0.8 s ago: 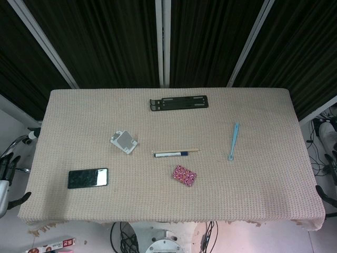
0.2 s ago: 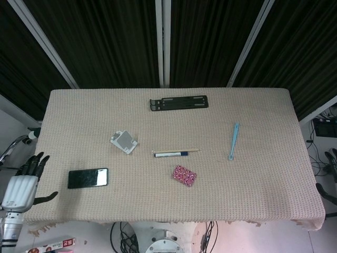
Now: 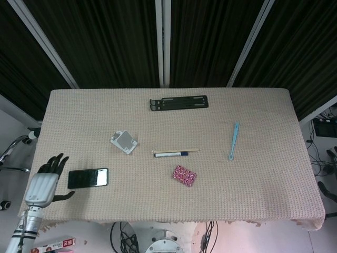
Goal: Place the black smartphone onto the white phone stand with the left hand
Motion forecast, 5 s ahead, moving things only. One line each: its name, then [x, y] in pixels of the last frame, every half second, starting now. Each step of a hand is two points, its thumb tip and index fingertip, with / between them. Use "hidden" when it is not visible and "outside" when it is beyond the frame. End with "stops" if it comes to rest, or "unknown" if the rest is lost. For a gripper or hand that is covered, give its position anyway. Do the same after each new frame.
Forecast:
black smartphone: [88, 178] [88, 178] [88, 178] [88, 178] [88, 178] [88, 179] [89, 178] [89, 175] [86, 162] [90, 140] [107, 130]
left robot hand: [74, 192]/[68, 157] [89, 190]/[85, 160] [90, 190]/[87, 163] [88, 189]/[85, 165] [87, 188]/[84, 167] [84, 188]/[85, 167] [83, 187]/[85, 166] [83, 184]/[85, 163] [80, 171]/[82, 150] [83, 150]/[90, 129] [100, 139]/[117, 124]
right robot hand: [319, 182]/[328, 150] [323, 183]/[331, 151] [322, 183]/[331, 150] [324, 184]/[332, 151] [324, 184]/[333, 152] [324, 184]/[332, 152] [324, 184]/[332, 152] [324, 184]/[332, 152] [325, 185]/[334, 153] [328, 186]/[336, 154] [331, 188]/[336, 157]

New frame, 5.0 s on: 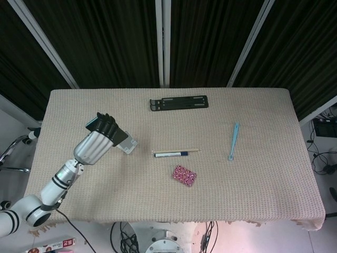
black smartphone: [107, 130] [111, 133] [116, 135] [120, 136] stops
left robot hand: [100, 139]/[117, 124] [105, 141]/[122, 127] [111, 143]/[128, 130] [115, 145]/[132, 132] [117, 144]/[134, 131] [117, 144]/[134, 131] [117, 145]/[134, 132] [117, 145]/[134, 133] [117, 146]/[136, 128] [116, 146]/[137, 126] [114, 145]/[138, 125]

